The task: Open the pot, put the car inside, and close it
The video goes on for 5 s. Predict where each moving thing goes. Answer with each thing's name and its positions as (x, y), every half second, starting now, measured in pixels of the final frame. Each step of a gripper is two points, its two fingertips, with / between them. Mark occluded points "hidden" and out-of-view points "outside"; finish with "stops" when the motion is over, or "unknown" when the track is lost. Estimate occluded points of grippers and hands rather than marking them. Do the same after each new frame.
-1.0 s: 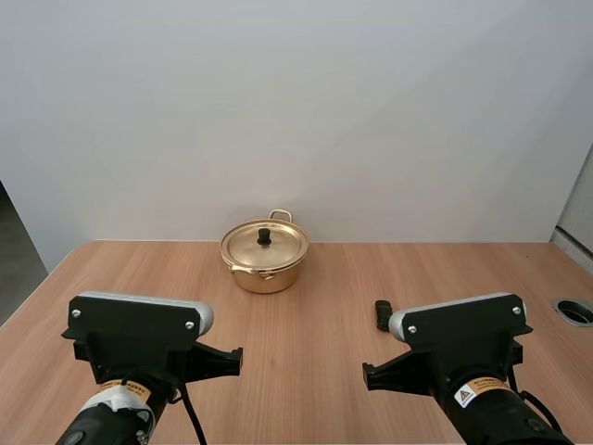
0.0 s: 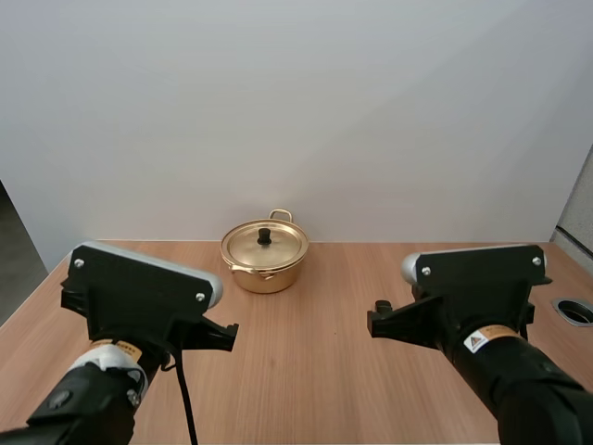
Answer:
gold pot lid with black knob: (264, 244) (264, 244) (264, 244) (264, 244) (264, 244) (264, 241) (263, 239) (264, 212) (253, 116) (242, 20) (228, 33)
black toy car: (385, 315) (385, 315) (385, 315) (385, 315) (385, 315) (385, 315) (385, 315) (374, 307) (329, 268) (283, 229) (279, 248)
robot's left gripper: (181, 274)/(181, 274) (189, 214)/(189, 214) (223, 199)/(234, 204) (239, 208)/(268, 220) (255, 222)/(282, 231) (257, 233)/(279, 241) (260, 230)/(272, 234) (263, 209)/(275, 213) (249, 115)/(264, 121) outside/(250, 5) (207, 3)/(229, 9)
robot's right gripper: (418, 288)/(418, 288) (402, 265)/(402, 265) (387, 253)/(405, 251) (374, 266)/(409, 260) (374, 271)/(409, 265) (373, 274)/(408, 268) (370, 305)/(404, 301) (376, 320)/(395, 317) (360, 260)/(378, 258) (275, 231)/(290, 226) (266, 252)/(286, 244)

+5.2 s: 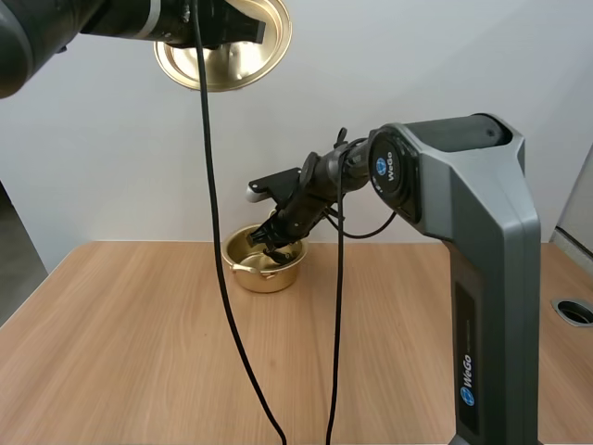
gold pot lid with black knob: (222, 38) (247, 111) (269, 187) (268, 219) (263, 240) stops
robot's left gripper: (210, 13)/(231, 19) (236, 94)/(252, 98) (268, 177)/(281, 181) (259, 208)/(271, 212) (260, 227)/(272, 231) (256, 218)/(274, 223) (267, 170)/(267, 170) (227, 180)/(227, 180) (175, 203)/(176, 203) (150, 238)/(150, 238) (201, 308)/(201, 308)
robot's right gripper: (271, 247)/(285, 242) (369, 206)/(369, 206) (411, 203)/(411, 203) (411, 201)/(411, 201) (409, 203)/(409, 203) (408, 202)/(408, 202) (394, 195)/(394, 195) (411, 210)/(411, 210) (425, 279)/(425, 279) (409, 314)/(409, 314) (407, 332)/(407, 332)

